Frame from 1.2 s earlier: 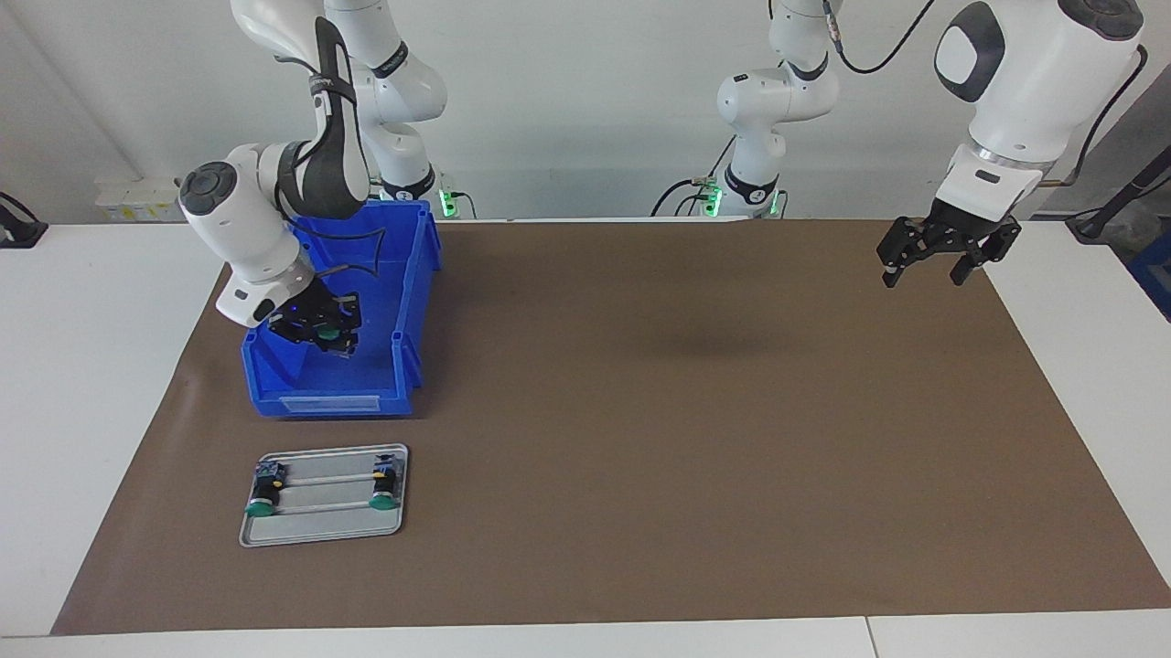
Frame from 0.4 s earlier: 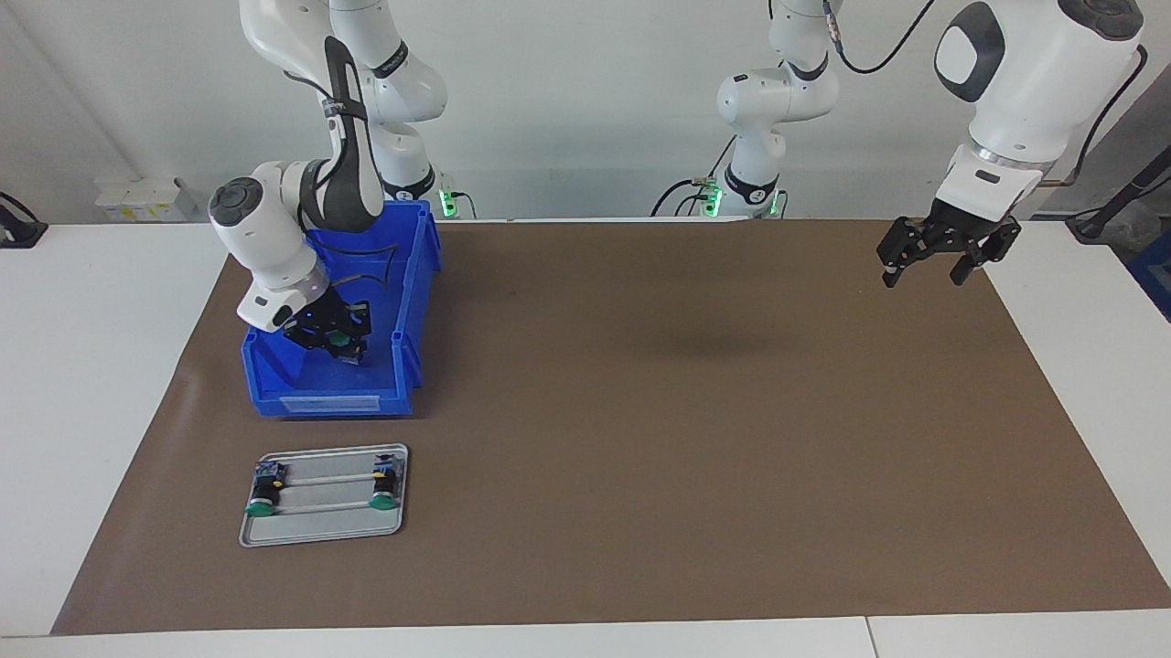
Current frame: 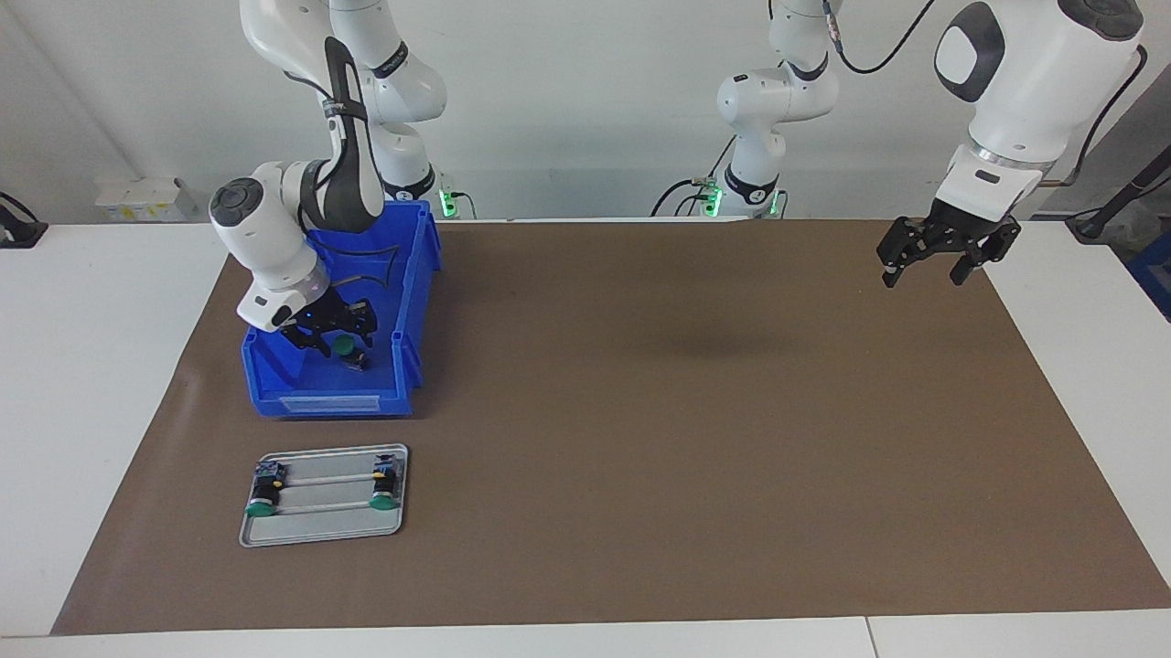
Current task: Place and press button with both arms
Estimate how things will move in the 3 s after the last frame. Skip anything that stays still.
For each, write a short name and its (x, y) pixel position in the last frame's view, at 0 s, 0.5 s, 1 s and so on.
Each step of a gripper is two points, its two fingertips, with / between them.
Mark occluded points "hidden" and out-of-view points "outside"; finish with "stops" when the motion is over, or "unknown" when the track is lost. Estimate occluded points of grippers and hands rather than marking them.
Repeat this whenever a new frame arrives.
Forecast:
robot's right gripper: (331, 354)/(368, 345) (304, 352)/(358, 345) (256, 297)/(318, 298) (220, 243)/(285, 247) (228, 241)/(293, 245) stops

